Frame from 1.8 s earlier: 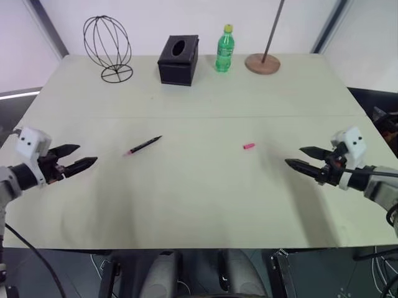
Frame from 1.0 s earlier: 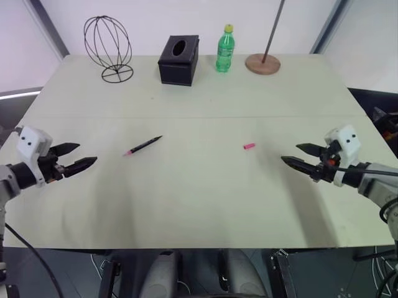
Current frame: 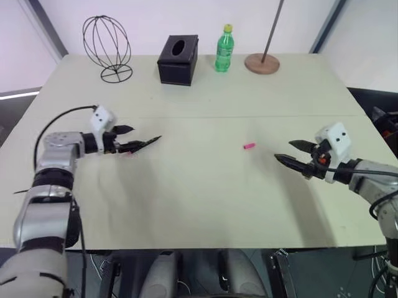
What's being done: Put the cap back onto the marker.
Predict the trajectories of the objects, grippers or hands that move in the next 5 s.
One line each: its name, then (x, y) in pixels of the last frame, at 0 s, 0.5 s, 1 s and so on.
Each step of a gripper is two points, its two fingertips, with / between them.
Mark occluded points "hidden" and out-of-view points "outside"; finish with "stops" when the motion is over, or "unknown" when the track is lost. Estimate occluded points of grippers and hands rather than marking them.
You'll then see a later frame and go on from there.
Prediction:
black marker with pink end: (143, 146) (143, 146) (143, 145) (148, 139) (153, 131) (154, 140) (154, 146) (157, 146) (159, 145) (160, 147) (151, 130)
pink marker cap: (249, 146) (249, 146) (249, 146) (249, 146) (246, 145) (244, 145) (244, 144) (241, 147) (240, 147) (239, 147) (242, 133)
left gripper: (134, 129)/(147, 143) (145, 135)/(155, 147) (149, 138)/(153, 144) (155, 134)/(156, 137) (164, 129)/(165, 133) (168, 138)/(167, 143) (169, 142)/(168, 147) (172, 142)/(171, 147) (173, 141)/(172, 146) (174, 143)/(173, 148) (165, 127)/(164, 132)
right gripper: (289, 142)/(274, 155) (295, 148)/(279, 160) (295, 147)/(279, 159) (289, 140)/(275, 154) (267, 138)/(260, 156) (248, 139)/(246, 157) (247, 140)/(244, 156) (244, 145)/(243, 149) (243, 145)/(241, 149) (242, 145)/(240, 150) (245, 131)/(244, 136)

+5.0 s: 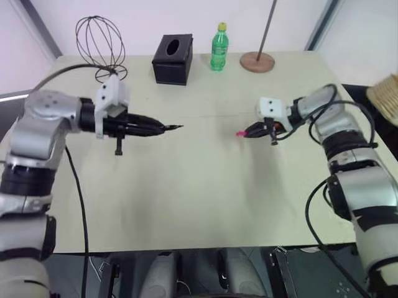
black marker with pink end: (151, 130) (172, 125) (187, 126) (197, 127) (195, 127) (197, 129) (198, 131) (200, 133) stops
pink marker cap: (242, 133) (238, 136) (230, 134) (225, 132) (225, 132) (225, 131) (224, 133) (223, 136) (223, 137) (223, 135) (222, 133)
left gripper: (165, 127)/(164, 132) (182, 125)/(181, 130) (196, 126)/(195, 130) (205, 126)/(203, 130) (204, 127)/(203, 131) (205, 128)/(203, 132) (207, 130)/(205, 134) (209, 133)/(208, 137) stops
right gripper: (245, 131)/(244, 136) (242, 133)/(241, 138) (234, 132)/(233, 137) (228, 130)/(226, 135) (228, 130)/(226, 135) (228, 129)/(226, 135) (227, 131)/(226, 137) (227, 133)/(225, 139) (227, 135)/(226, 140) (226, 133)/(225, 138) (225, 131)/(224, 136)

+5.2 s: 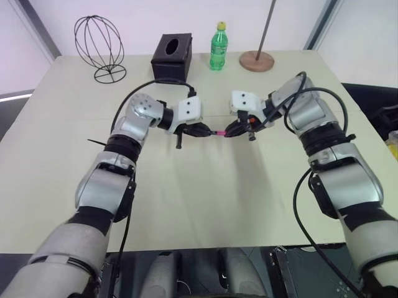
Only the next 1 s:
black marker with pink end: (202, 132) (192, 127) (180, 122)
pink marker cap: (222, 133) (211, 126) (198, 118)
left gripper: (211, 131)/(210, 135) (201, 125)/(200, 129) (188, 119)/(187, 122)
right gripper: (225, 130)/(224, 136) (230, 121)/(228, 133) (237, 107)/(233, 130)

